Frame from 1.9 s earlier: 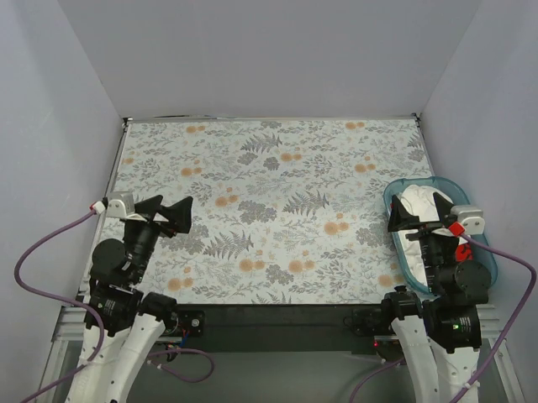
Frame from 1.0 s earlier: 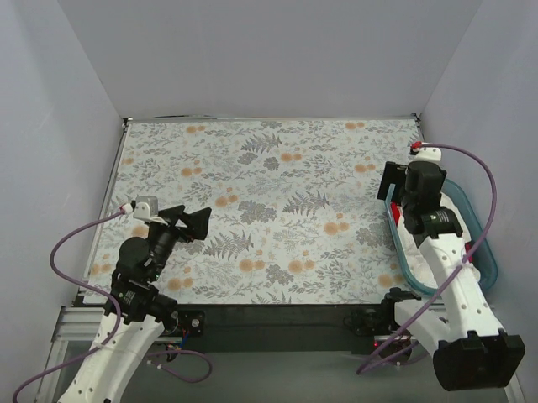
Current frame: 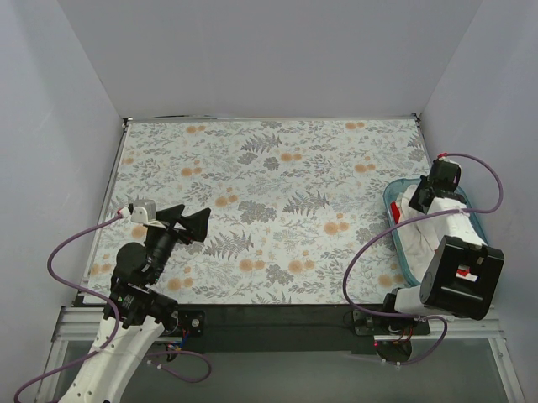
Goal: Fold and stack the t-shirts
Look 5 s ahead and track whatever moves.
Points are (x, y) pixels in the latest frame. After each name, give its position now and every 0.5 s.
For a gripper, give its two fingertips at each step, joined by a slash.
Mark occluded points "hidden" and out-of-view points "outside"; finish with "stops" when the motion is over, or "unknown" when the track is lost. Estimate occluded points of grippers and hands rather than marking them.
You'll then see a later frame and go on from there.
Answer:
white Coca-Cola t-shirt: (437, 237) (439, 220) (436, 192) (360, 170) (267, 188) (244, 195) (244, 195) (253, 191) stops
robot's left gripper: (184, 204)/(209, 207) (185, 204)/(210, 207) (188, 205)/(213, 208) (190, 205)/(215, 208) (192, 206)/(216, 209) (191, 211)/(215, 209) (191, 217)/(215, 212) (190, 220)/(215, 214) (208, 196)/(232, 189) (228, 192)/(249, 189) (231, 194)/(247, 194)
robot's right gripper: (419, 205)/(419, 205) (450, 162)/(450, 162) (444, 81)/(444, 81) (293, 65)/(293, 65) (217, 160)/(232, 148) (289, 193)/(303, 188) (300, 195)/(306, 194) (325, 170)/(335, 172) (310, 185)/(329, 183) (310, 210)/(329, 207) (309, 212)/(327, 208)

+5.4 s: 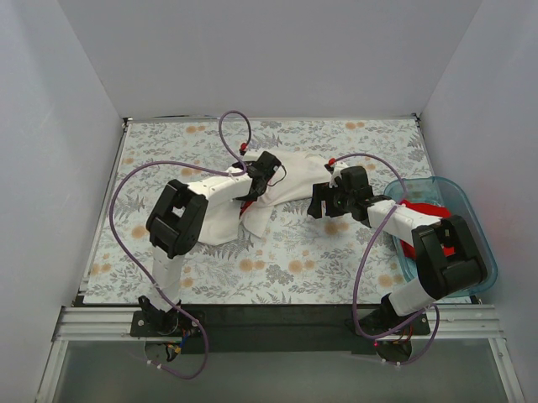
white Coca-Cola t-shirt: (256, 190) (256, 190) (251, 191) (248, 192) (249, 192) (259, 186) (272, 175) stops
robot's left gripper: (230, 195)/(241, 196) (230, 191)/(232, 192) (157, 183)/(158, 182) (139, 207)/(140, 206) (147, 204)/(149, 203) (150, 201)/(152, 200) (153, 201)/(155, 200) (155, 199)/(156, 197) stops
robot's right gripper: (308, 211)/(326, 207) (307, 211)/(325, 208) (308, 211)/(326, 207) (311, 192)/(329, 191) (313, 184)/(323, 185) (334, 159)/(334, 159) (312, 105)/(327, 103) (325, 199)/(340, 197) (330, 205)/(341, 205) (330, 207)/(337, 208) (334, 206)/(339, 207)

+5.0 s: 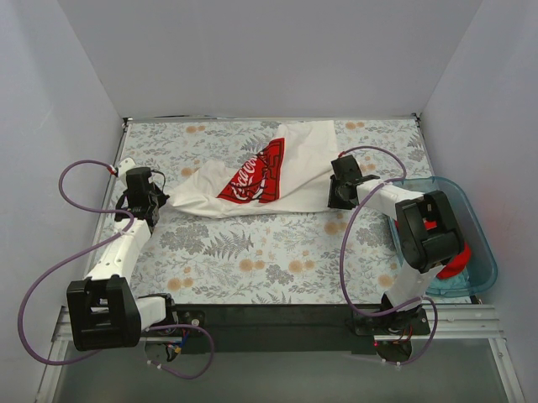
white Coca-Cola t-shirt: (271, 176) (271, 177) (271, 177) (271, 167) (276, 170) (285, 191) (284, 180) (283, 182) (282, 194) stops
robot's left gripper: (156, 195)/(157, 194) (156, 195)/(157, 194) (156, 195)/(158, 194) (140, 128)/(141, 127) (146, 169)/(147, 167) (173, 226)/(174, 224) (176, 194)/(177, 192) (164, 161)/(165, 160) (172, 238)/(180, 224) (168, 247)/(181, 231) (171, 244)/(183, 230)
robot's right gripper: (333, 206)/(339, 207) (334, 206)/(343, 207) (338, 207)/(338, 207) (348, 139)/(348, 139) (375, 177)/(375, 177) (369, 238)/(369, 238) (363, 220)/(363, 220) (374, 189)/(374, 189) (365, 234)/(365, 234) (362, 236)/(362, 236) (361, 235)/(361, 235)

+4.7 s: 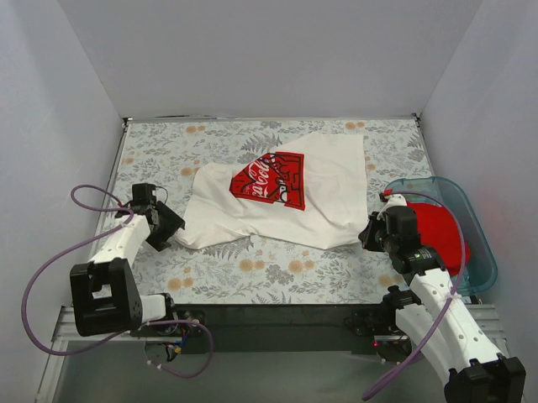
white Coca-Cola t-shirt: (282, 194) (282, 194) (282, 194) (281, 184) (275, 171) (238, 165) (255, 231) (267, 262) (271, 248) (272, 237) (272, 238)
robot's left gripper: (170, 244)/(182, 229) (174, 243)/(185, 232) (178, 243)/(182, 240) (176, 240)/(177, 239) (141, 142)/(142, 140) (13, 124)/(14, 122) (87, 77)/(89, 75) (187, 166)/(189, 165) (191, 142)/(192, 141) (188, 141)/(190, 140) (181, 142)/(182, 141)
robot's right gripper: (361, 235)/(361, 235) (359, 234)/(359, 234) (358, 232)/(358, 232) (358, 232)/(358, 232) (376, 175)/(376, 175) (452, 137)/(452, 137) (408, 131)/(408, 131) (360, 178)/(360, 178) (359, 161)/(359, 161) (355, 155)/(355, 155) (361, 157)/(361, 157)

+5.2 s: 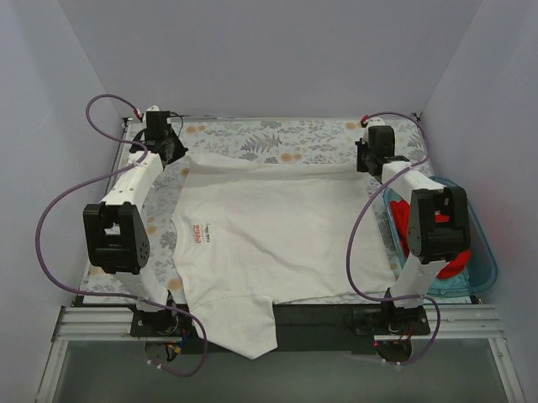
white Coca-Cola t-shirt: (272, 239) (272, 243) (272, 249) stops
robot's left gripper: (179, 153)/(180, 152) (175, 170)/(176, 169) (181, 211)/(182, 210) (186, 219)/(187, 218) (190, 220)/(191, 219) (195, 229)/(196, 228) (198, 235)/(199, 233) (196, 243)/(197, 241) (195, 254)/(207, 241) (174, 218)/(186, 206) (179, 199)/(188, 190)
robot's right gripper: (363, 163)/(363, 163) (368, 174)/(368, 174) (367, 191)/(367, 191) (359, 194)/(366, 194) (355, 187)/(371, 187) (348, 185)/(364, 185) (344, 188)/(360, 188) (341, 192)/(357, 192) (340, 193)/(356, 193) (339, 182)/(352, 182) (338, 186)/(351, 187)

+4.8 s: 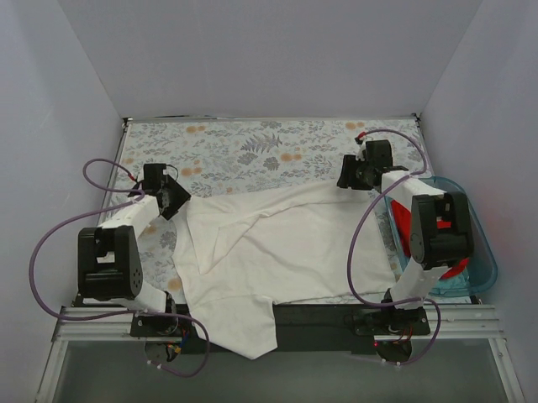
white Coca-Cola t-shirt: (272, 252) (272, 252) (269, 250) (264, 243) (261, 239) stops
robot's left gripper: (177, 210)/(188, 199) (185, 202)/(187, 199) (175, 205)/(176, 204) (175, 200)/(176, 198) (171, 184)/(177, 178) (189, 178)/(208, 169) (203, 214)/(221, 206) (214, 224)/(229, 218) (248, 244)/(262, 243) (204, 218)/(216, 210) (174, 203)/(179, 197)
robot's right gripper: (338, 184)/(352, 185) (339, 185)/(352, 187) (342, 187)/(355, 190) (340, 175)/(350, 178) (344, 165)/(353, 168) (341, 173)/(353, 176) (331, 198)/(347, 199) (330, 202)/(345, 203) (330, 203)/(345, 204) (334, 203)/(349, 205) (335, 185)/(348, 188)

